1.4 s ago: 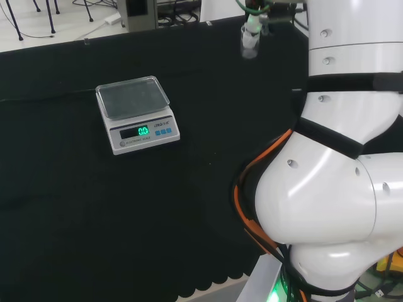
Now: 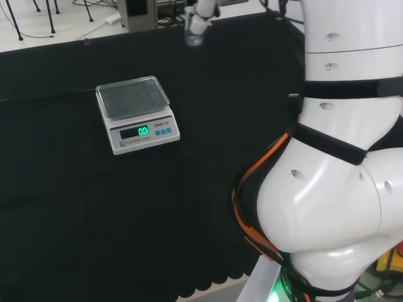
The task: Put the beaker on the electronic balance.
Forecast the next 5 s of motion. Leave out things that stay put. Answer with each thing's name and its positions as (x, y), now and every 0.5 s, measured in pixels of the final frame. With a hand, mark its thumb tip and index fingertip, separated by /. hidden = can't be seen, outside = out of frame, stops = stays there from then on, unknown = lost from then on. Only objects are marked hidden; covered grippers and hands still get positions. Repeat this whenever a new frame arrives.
clear glass beaker: (195, 30) (160, 40) (142, 50) (127, 63) (123, 74) (125, 83) (127, 84) (130, 85) (132, 89) stops
five-fingered robot hand: (196, 31)/(188, 14) (162, 42)/(154, 26) (145, 52)/(135, 36) (131, 65)/(119, 50) (127, 76)/(116, 62) (128, 85)/(118, 71) (130, 86)/(121, 73) (132, 88)/(123, 75) (134, 93)/(125, 79) stops

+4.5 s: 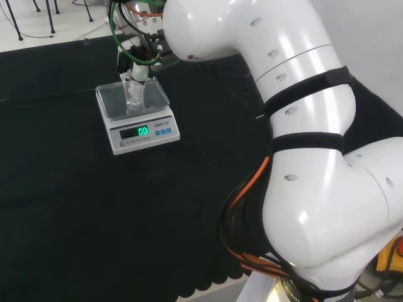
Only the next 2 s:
five-fingered robot hand: (135, 94)/(125, 81) (134, 93)/(125, 79) (126, 87)/(108, 64) (122, 73)/(104, 48) (126, 51)/(121, 40)

